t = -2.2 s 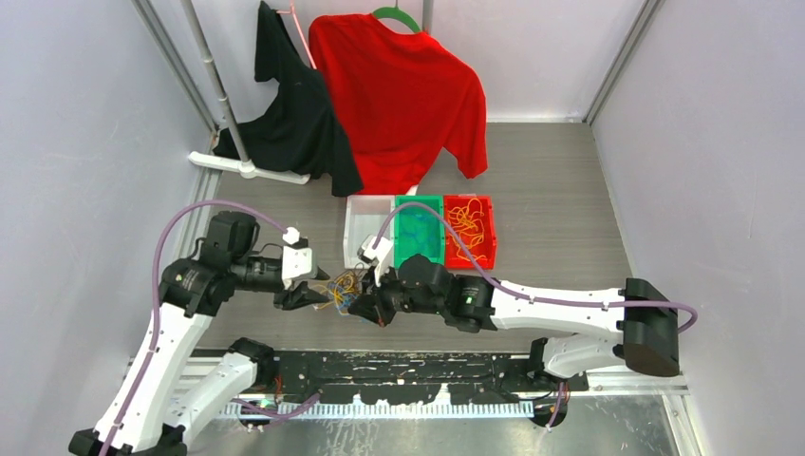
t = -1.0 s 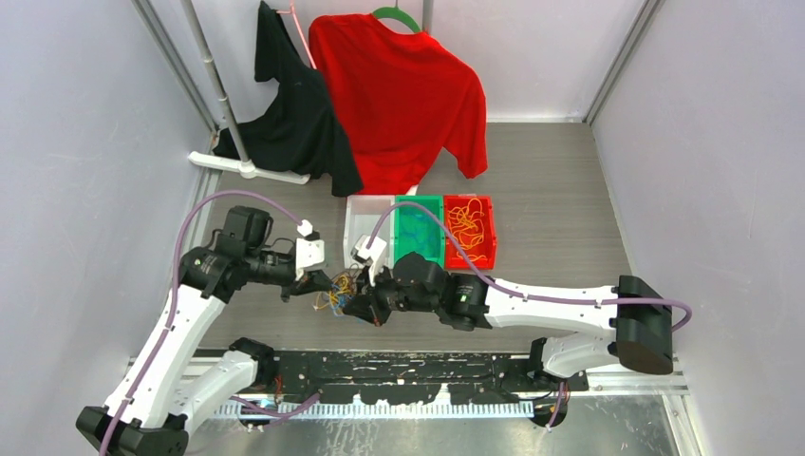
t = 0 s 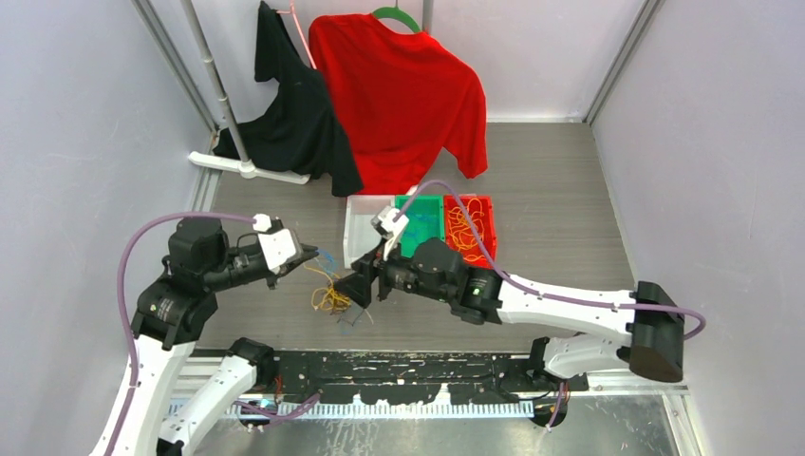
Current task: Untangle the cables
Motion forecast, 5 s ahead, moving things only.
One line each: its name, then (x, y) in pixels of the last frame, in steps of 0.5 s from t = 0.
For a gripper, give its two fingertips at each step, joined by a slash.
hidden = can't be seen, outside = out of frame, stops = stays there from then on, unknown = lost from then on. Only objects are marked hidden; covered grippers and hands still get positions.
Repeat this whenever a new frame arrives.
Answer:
blue cable: (341, 292) (339, 272) (324, 215) (321, 197) (362, 213) (404, 217) (421, 216) (420, 230) stops
yellow cable: (330, 295) (332, 300) (338, 313) stops
brown cable: (338, 300) (347, 307) (367, 324) stops
brown cable: (342, 305) (350, 312) (369, 327) stops
robot's left gripper: (319, 249)/(320, 250) (321, 233)/(322, 234) (299, 175)/(300, 176) (290, 152)/(291, 154) (339, 176)/(340, 177) (400, 180)/(401, 180) (421, 175)/(422, 176) (420, 208)/(420, 209) (413, 198)/(420, 224) (380, 186)/(391, 213) (341, 210)/(353, 232)
robot's right gripper: (334, 284)/(350, 265) (318, 282)/(330, 266) (349, 311)/(365, 295) (351, 303)/(368, 286) (356, 244)/(378, 230) (424, 241)/(450, 236) (459, 235)/(486, 235) (467, 239)/(495, 240) (465, 239)/(492, 239) (432, 246)/(458, 240) (405, 267)/(424, 257)

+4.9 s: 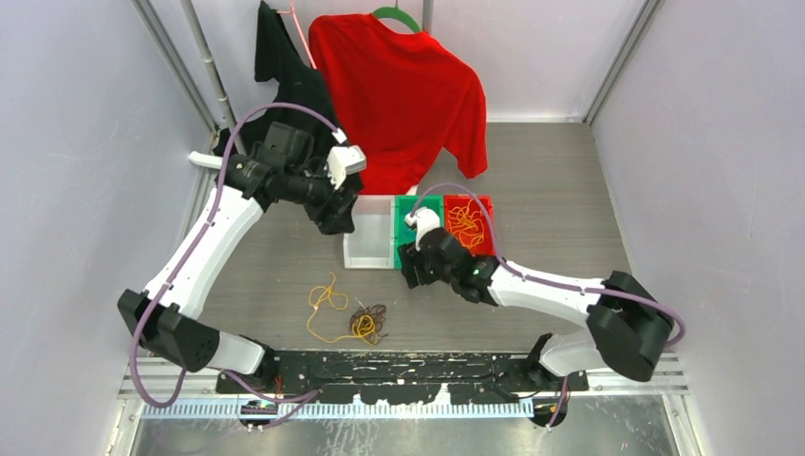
yellow cable: (342, 314) (342, 314) (342, 314) (342, 314) (342, 314) (342, 314) (342, 312) (341, 308) (336, 299) (328, 302) (323, 292)
brown cable: (367, 322) (367, 322) (367, 322) (367, 322) (367, 322) (367, 323) (366, 320) (361, 307) (345, 294) (340, 290) (332, 270)
brown cable: (370, 324) (370, 324) (370, 324) (370, 324) (370, 324) (370, 325) (368, 322) (363, 309) (348, 297) (345, 295) (340, 277)
robot's left gripper: (342, 207)/(354, 228) (330, 230)/(339, 248) (322, 227)/(331, 243) (318, 225)/(327, 242) (310, 218)/(324, 243) (292, 215)/(315, 241) (293, 228)/(316, 255) (307, 257)/(323, 284) (317, 270)/(328, 297) (326, 274)/(329, 281) (318, 256)/(318, 257)
robot's right gripper: (404, 270)/(424, 259) (403, 258)/(414, 252) (410, 242)/(410, 242) (421, 233)/(421, 233) (413, 208)/(426, 203) (366, 284)/(385, 267) (366, 312)/(369, 309) (356, 292)/(356, 292) (335, 275)/(335, 275) (323, 271)/(323, 270) (354, 279)/(355, 278)

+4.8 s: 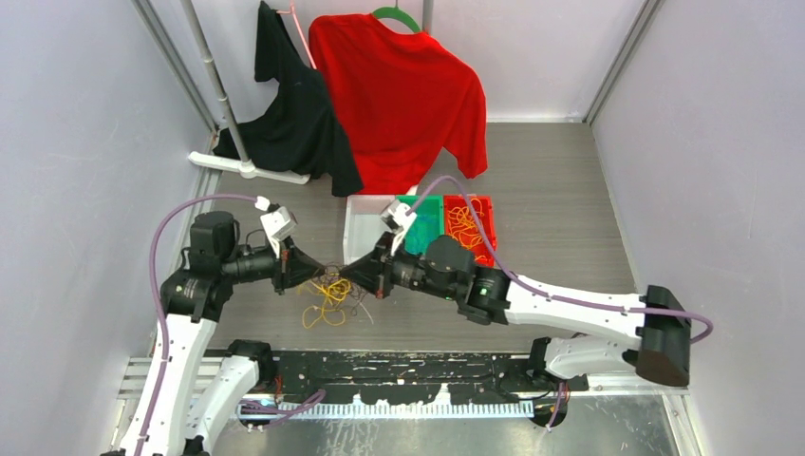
yellow cable: (326, 300) (317, 274) (328, 299) (327, 306) (312, 292) (297, 278) (281, 264) (310, 283) (315, 280) (307, 273) (310, 286)
brown cable: (336, 283) (325, 240) (328, 255) (323, 264) (293, 243) (263, 220) (232, 198) (279, 216) (287, 221) (279, 219) (287, 229)
brown cable: (345, 292) (330, 242) (333, 259) (326, 269) (298, 258) (269, 246) (241, 234) (310, 272) (306, 274) (285, 264) (302, 287)
robot's left gripper: (324, 267)/(324, 268) (308, 234)/(309, 235) (312, 241)/(313, 242) (315, 249)/(316, 250) (299, 223)/(300, 225) (244, 155)/(246, 156) (194, 116)/(195, 117) (246, 154)/(247, 155) (252, 164)/(253, 165) stops
robot's right gripper: (341, 271)/(341, 271) (365, 302)/(376, 288) (336, 257)/(359, 231) (315, 259)/(330, 242) (341, 277)/(355, 264) (360, 296)/(372, 287) (368, 310)/(383, 298) (296, 247)/(323, 217) (298, 260)/(312, 244) (294, 272)/(310, 255) (306, 268)/(324, 248)

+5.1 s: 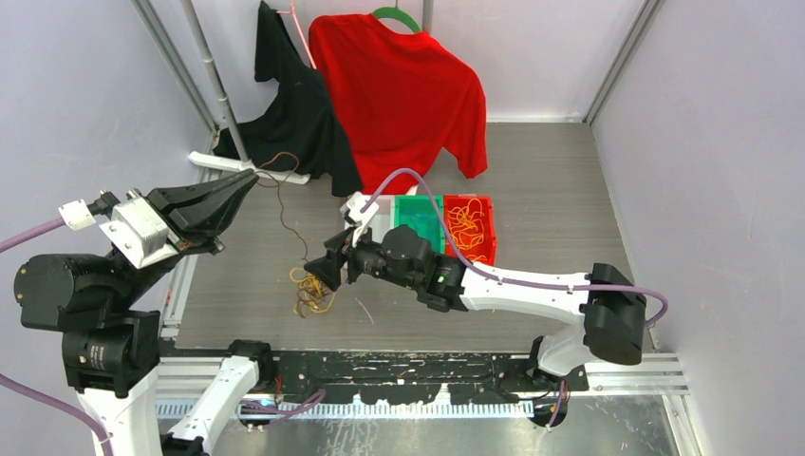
yellow cable: (312, 291) (313, 285) (315, 280) (266, 285) (243, 299) (261, 308) (267, 306) (269, 298) (269, 293) (273, 298) (276, 298)
brown cable: (291, 233) (267, 202) (243, 171) (181, 165) (201, 179) (249, 193) (252, 191) (255, 179) (254, 180) (257, 189) (265, 210)
brown cable: (309, 297) (315, 287) (321, 277) (272, 269) (274, 289) (298, 306) (298, 294) (309, 271) (305, 266) (313, 284) (314, 291)
robot's left gripper: (256, 166)/(257, 167) (253, 160)/(255, 161) (182, 81)/(184, 82) (39, 11)/(43, 12) (168, 68)/(171, 69) (193, 81)/(195, 82) (194, 88)/(196, 89) (195, 89)/(197, 90) (196, 92)/(198, 93) (197, 100)/(199, 101) (205, 117)/(207, 119)
robot's right gripper: (305, 265)/(323, 244) (290, 265)/(303, 250) (317, 300)/(331, 285) (326, 301)/(337, 290) (296, 281)/(317, 253) (285, 268)/(291, 254) (285, 271)/(298, 247) (290, 289)/(303, 262) (290, 261)/(306, 241) (293, 268)/(311, 245) (290, 254)/(290, 253)

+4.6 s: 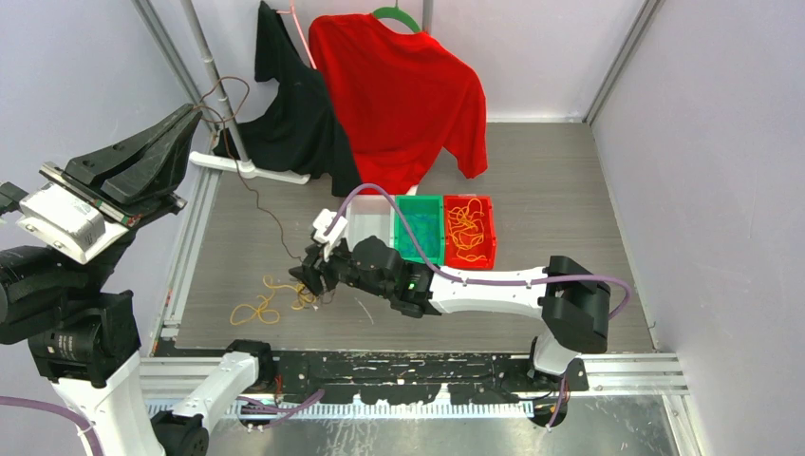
yellow cable: (274, 300) (282, 297) (307, 295) (313, 298) (312, 296) (311, 298) (311, 302) (314, 296) (317, 291) (321, 278) (324, 251)
brown cable: (258, 191) (276, 226) (323, 281) (327, 287) (326, 287) (324, 288) (319, 284) (314, 270) (309, 256) (291, 238) (246, 208)
brown cable: (317, 291) (317, 291) (333, 290) (334, 294) (332, 297) (330, 302) (328, 307) (327, 303) (325, 299) (330, 302) (346, 322)
robot's left gripper: (197, 100)/(199, 101) (228, 149)/(230, 150) (303, 246)/(311, 265) (306, 252)/(314, 282) (304, 251)/(311, 265) (298, 243)/(300, 246) (303, 228)/(304, 229) (296, 213)/(297, 214) (291, 193)/(291, 194) (281, 172)/(282, 173) (229, 123)/(231, 124)
robot's right gripper: (290, 269)/(304, 250) (295, 252)/(295, 252) (301, 247)/(301, 247) (309, 258)/(309, 258) (307, 255)/(307, 255) (310, 261)/(310, 261) (297, 278)/(303, 267) (282, 261)/(287, 251) (289, 265)/(292, 260) (296, 265)/(300, 259) (341, 313)/(347, 306)

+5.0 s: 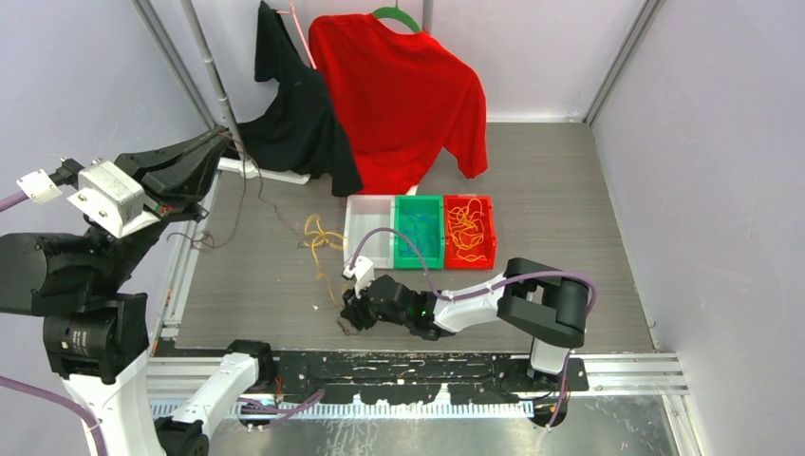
yellow cable: (324, 248) (323, 254) (329, 276) (324, 302) (323, 314) stops
brown cable: (241, 205) (234, 173) (171, 134) (197, 125) (258, 185) (279, 232) (292, 234) (309, 228) (344, 231) (364, 233) (368, 229)
brown cable: (347, 324) (360, 326) stops
robot's left gripper: (228, 123)/(230, 124) (191, 76)/(193, 77) outside outside (220, 105)/(221, 107) (260, 164)/(261, 165) (266, 179)/(267, 181) (283, 186)/(284, 187) (339, 164)/(339, 165) (361, 165)/(362, 165) (361, 164)/(362, 164)
robot's right gripper: (341, 312)/(348, 305) (358, 309)/(359, 308) (364, 314)/(365, 313) (358, 322)/(365, 314) (317, 294)/(342, 261) (298, 270)/(323, 230) (286, 234)/(306, 214) (306, 227)/(319, 215) (356, 218)/(376, 207) (369, 223)/(400, 208) (379, 231)/(412, 217)

